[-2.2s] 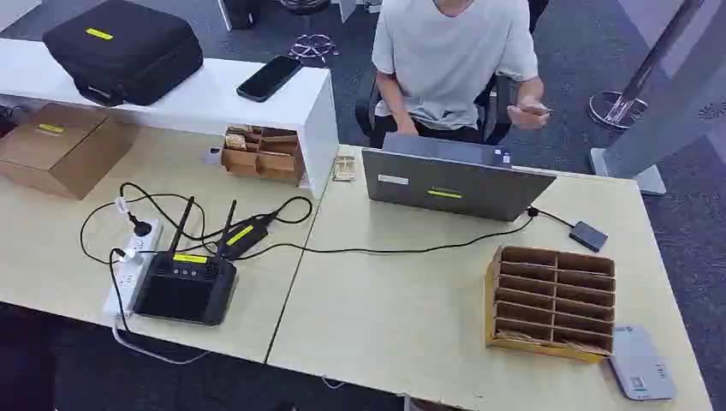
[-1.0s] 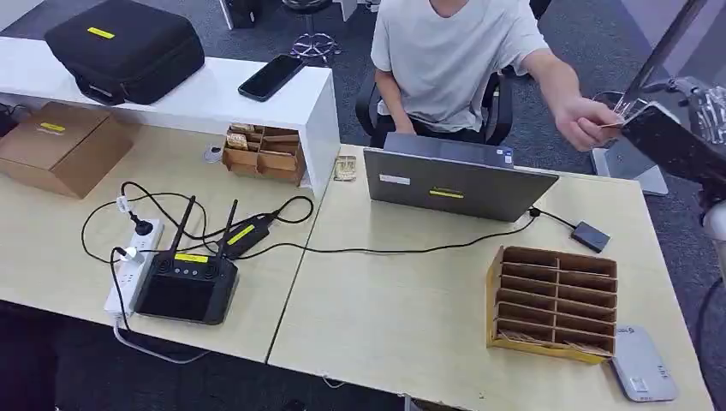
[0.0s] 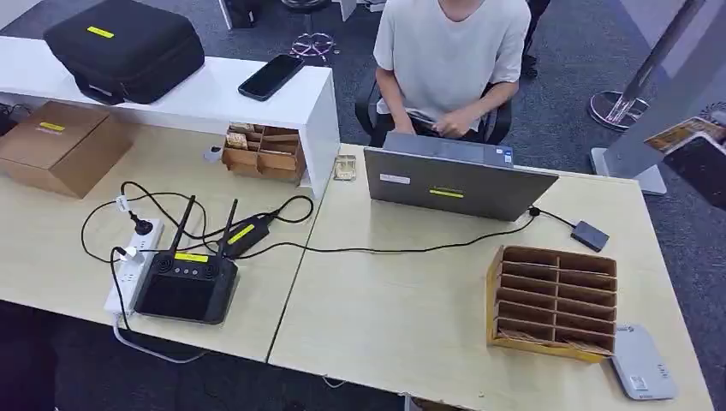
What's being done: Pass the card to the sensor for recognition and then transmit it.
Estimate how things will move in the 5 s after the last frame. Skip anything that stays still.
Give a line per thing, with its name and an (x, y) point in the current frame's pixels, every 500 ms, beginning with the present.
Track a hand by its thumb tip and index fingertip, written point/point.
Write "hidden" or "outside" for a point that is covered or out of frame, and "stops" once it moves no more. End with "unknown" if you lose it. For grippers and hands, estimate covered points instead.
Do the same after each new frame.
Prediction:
yellow printed card: (681, 134) (719, 170) (722, 232) (715, 266) (706, 293) (696, 318) (685, 342) (674, 365) (662, 372) (662, 362) (696, 300)
robot hand: (707, 142)/(709, 116) outside outside outside (710, 311)/(723, 301) (702, 325)/(714, 314) (689, 349)/(699, 335) (675, 373)/(685, 357) (665, 380)/(673, 364) (662, 370)/(671, 354) outside
human hand on the right: (438, 123)/(433, 129) (455, 136)/(459, 144) (455, 135)/(459, 144) (455, 135)/(459, 144) (455, 135)/(459, 143) (455, 135)/(459, 143) (454, 135)/(459, 143) (454, 135)/(458, 143) (454, 135)/(458, 143) (454, 135)/(458, 143) (463, 125)/(463, 137)

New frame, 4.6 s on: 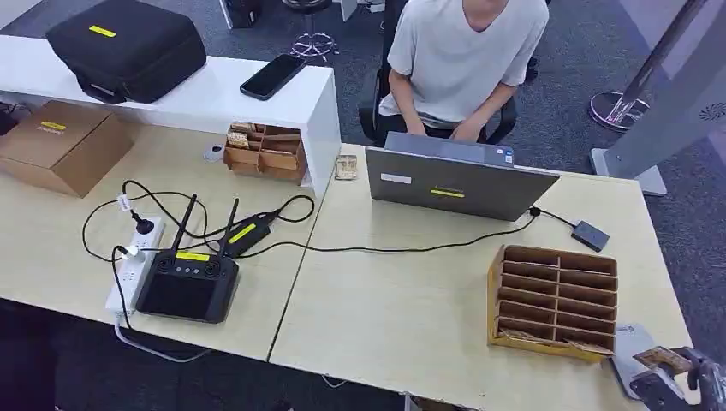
yellow printed card: (662, 360) (704, 284) (714, 164) (637, 115) (515, 134) (393, 154) (343, 163) stops
black smartphone: (271, 76) (271, 76) (271, 76) (271, 76) (271, 76) (271, 76) (271, 76) (271, 76) (274, 73) (281, 65) (305, 64)
robot hand: (662, 368)/(672, 351) outside (719, 111)/(724, 94) (700, 115)/(704, 88) (669, 122)/(670, 77) (638, 129)/(636, 66) (626, 172)/(637, 98) (627, 238)/(660, 158) (626, 291)/(669, 209) (622, 324)/(657, 246) (620, 354)/(649, 279)
human hand on the right: (454, 135)/(458, 143) (466, 123)/(465, 135) (578, 109)/(575, 132) (589, 113)/(586, 138) (487, 130)/(484, 150) (385, 147)/(383, 161) (342, 156)/(340, 168) (338, 159)/(337, 172) (330, 141)/(328, 150) (317, 93)/(311, 91) (322, 60)/(313, 52)
human hand on the left: (427, 135)/(420, 144) (423, 134)/(417, 143) (421, 133)/(416, 142) (419, 131)/(415, 141) (417, 127)/(415, 138) (415, 123)/(414, 136) (414, 123)/(414, 136) (414, 125)/(414, 137) (414, 127)/(414, 138) stops

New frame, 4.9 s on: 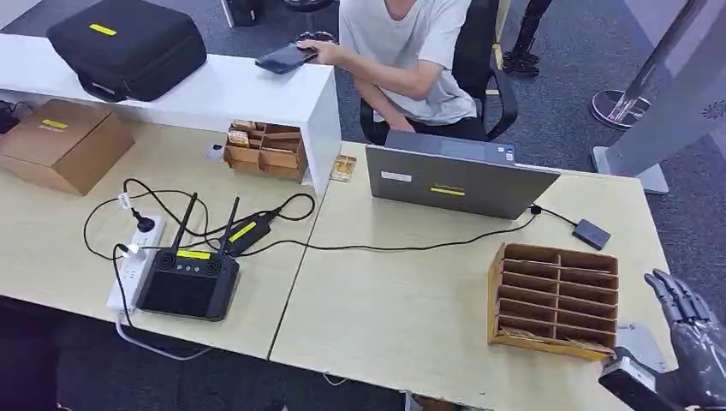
yellow printed card: (586, 346) (586, 346) (586, 346) (586, 346) (586, 346) (586, 344) (587, 347) (588, 359) (595, 335) (602, 311) (619, 251)
black smartphone: (287, 58) (378, 88) (455, 115) (475, 130) (480, 133) (465, 135) (456, 136) (456, 136) (455, 136) (454, 135) hidden
robot hand: (619, 351)/(648, 276) (623, 369)/(653, 294) (623, 385)/(653, 309) (606, 391)/(631, 317) (592, 386)/(607, 321) (580, 371)/(587, 328) (573, 360)/(574, 336) (573, 353)/(571, 343) (581, 327)/(578, 317) (590, 301)/(585, 291) (611, 245)/(605, 228)
human hand on the right: (306, 54)/(297, 44) (383, 80)/(377, 81) (449, 104)/(447, 115) (474, 120)/(472, 131) (484, 110)/(480, 119) (479, 50)/(484, 50) (476, 14)/(485, 8) outside outside outside outside
human hand on the left: (415, 131)/(412, 140) (428, 126)/(429, 137) (443, 123)/(448, 136) (465, 128)/(472, 139) (469, 133)/(476, 139) (452, 131)/(457, 138) (443, 131)/(447, 137) (444, 131)/(449, 137) (443, 130)/(448, 137) (443, 129)/(447, 137) (438, 128)/(441, 137)

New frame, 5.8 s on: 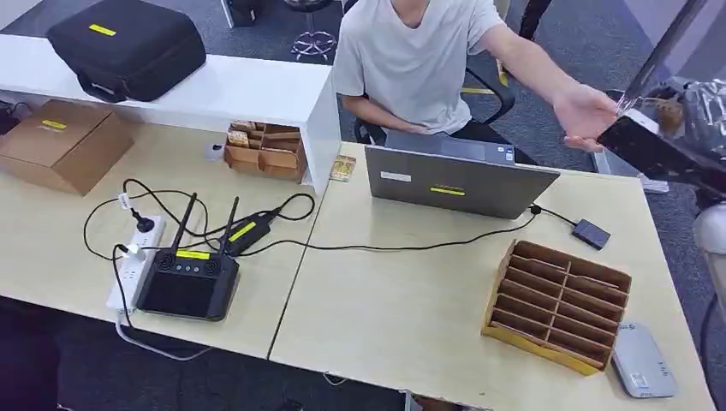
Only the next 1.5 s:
yellow printed card: (659, 114) (617, 94) (574, 74) (463, 97)
robot hand: (659, 121)/(651, 89) (652, 113)/(656, 68) (645, 104)/(661, 47) (644, 106)/(663, 39)
human hand on the right: (622, 111)/(618, 132) (597, 99)/(602, 115) (572, 87)/(586, 98) (468, 104)/(469, 113)

